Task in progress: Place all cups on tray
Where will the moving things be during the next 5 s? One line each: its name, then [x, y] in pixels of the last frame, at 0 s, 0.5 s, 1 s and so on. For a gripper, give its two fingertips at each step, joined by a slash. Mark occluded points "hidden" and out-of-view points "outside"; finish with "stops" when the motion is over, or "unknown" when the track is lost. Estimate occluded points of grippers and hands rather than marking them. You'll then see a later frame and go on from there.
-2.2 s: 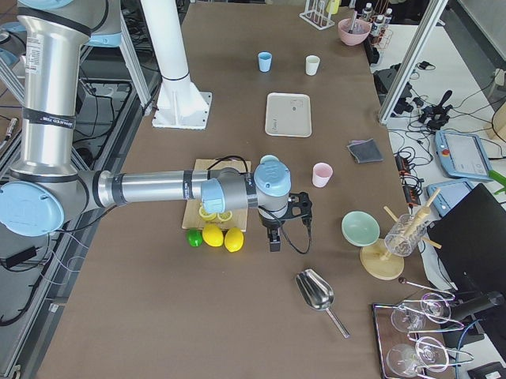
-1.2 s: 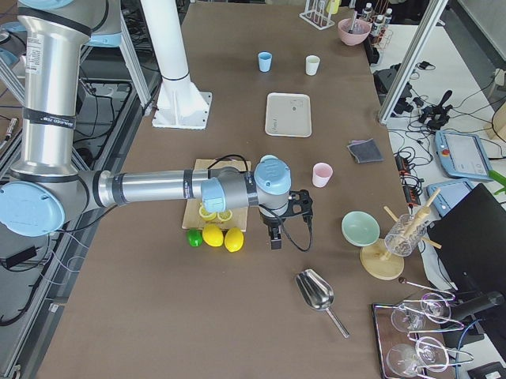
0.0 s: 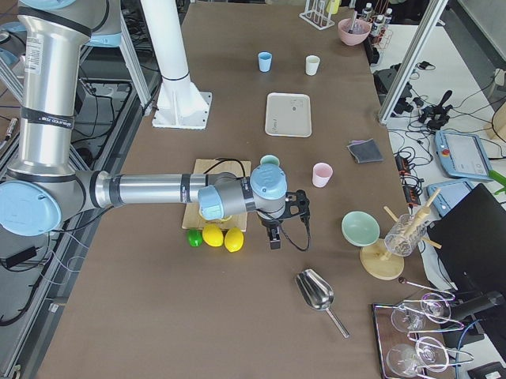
green cup: [270, 166] hidden hidden hidden [270, 166] [271, 161] [275, 147] [279, 132] [276, 123] [272, 115] [274, 116]
robot's left gripper: outside outside outside outside/[277, 0] outside/[278, 0] outside/[279, 1] [284, 8]/[284, 13] [276, 27]/[276, 32] [271, 43]/[270, 49] [269, 52]/[268, 56] [272, 60]/[272, 61]
robot's right gripper: [270, 217]/[274, 243] [271, 212]/[275, 237] [275, 190]/[277, 213] [273, 171]/[272, 192] [270, 161]/[269, 180] [267, 161]/[267, 178] [268, 165]/[268, 167] [277, 139]/[276, 139] [274, 118]/[274, 119] stops

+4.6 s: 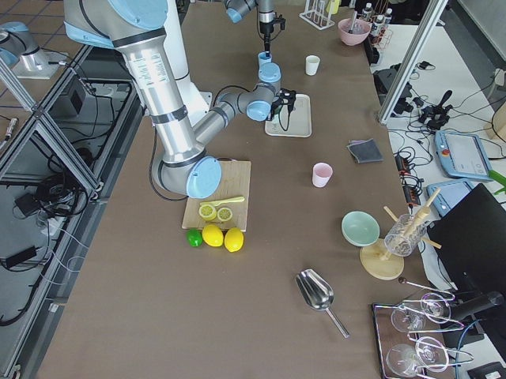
blue cup: [265, 62] hidden hidden hidden hidden [280, 96] stops
pink cup: [322, 174] [322, 174] [322, 174] [322, 174] [322, 174] [322, 174] [322, 174] [319, 160] [312, 139] [304, 122] [299, 118]
robot's left gripper: [268, 53]/[268, 56] [274, 61]/[274, 61] [281, 74]/[281, 74] [283, 85]/[283, 85] [286, 80]/[286, 86] [298, 57]/[299, 64] [302, 43]/[303, 51] [303, 37]/[303, 46] [311, 44]/[311, 54] [314, 53]/[314, 61] [314, 63]/[314, 64]
robot's right gripper: [272, 117]/[272, 118] [275, 120]/[275, 120] [279, 117]/[277, 126] [295, 122]/[292, 139] [311, 146]/[310, 164] [321, 164]/[319, 181] [323, 175]/[322, 190] [318, 171]/[317, 172] [312, 140]/[312, 141] [303, 125]/[303, 126] [298, 119]/[298, 120]

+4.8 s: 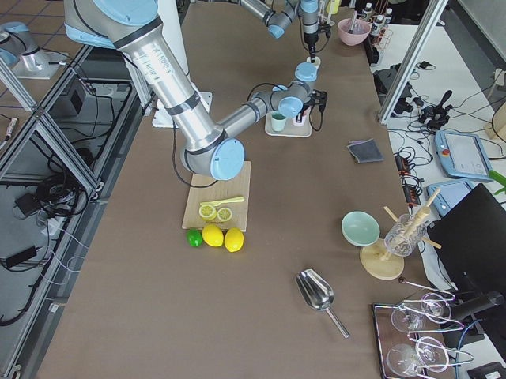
cream white cup: [313, 66] [307, 77] [302, 88] [298, 94] [296, 97] stops
robot's left gripper: [312, 60]/[313, 63] [316, 67]/[316, 67] [304, 83]/[304, 83] [295, 92]/[296, 93] [300, 67]/[300, 75] [303, 25]/[299, 34] [299, 6]/[295, 13] [293, 1]/[290, 8] outside/[289, 3] stops
robot's right gripper: [298, 120]/[298, 121] [299, 116]/[299, 121] [310, 115]/[308, 132] [312, 127]/[310, 144] [320, 143]/[319, 162] [324, 183]/[327, 205] [318, 213]/[322, 237] [313, 220]/[317, 245] [311, 217]/[316, 242] [310, 217]/[315, 241] [301, 218]/[307, 243]

